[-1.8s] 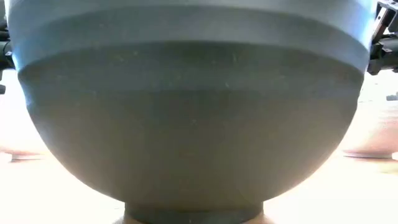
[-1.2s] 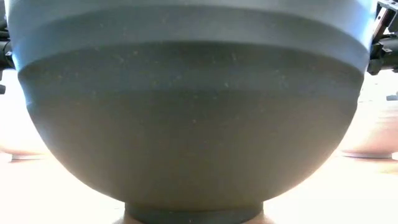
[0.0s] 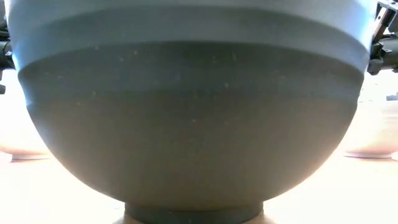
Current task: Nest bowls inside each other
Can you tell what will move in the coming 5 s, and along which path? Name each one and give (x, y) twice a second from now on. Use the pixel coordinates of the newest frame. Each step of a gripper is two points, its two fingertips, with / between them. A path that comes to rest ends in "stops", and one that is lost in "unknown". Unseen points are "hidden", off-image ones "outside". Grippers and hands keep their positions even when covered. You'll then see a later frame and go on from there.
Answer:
right gripper: outside outside outside outside outside outside outside outside outside (312, 103)/(352, 100) (308, 119)/(346, 115)

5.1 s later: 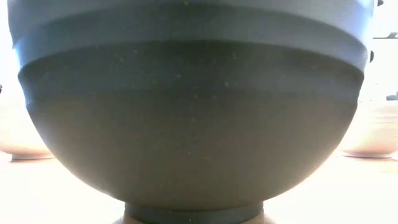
right gripper: (308, 121)/(345, 117) (321, 123)/(341, 119) (328, 123)/(336, 119) outside outside outside outside outside outside outside outside

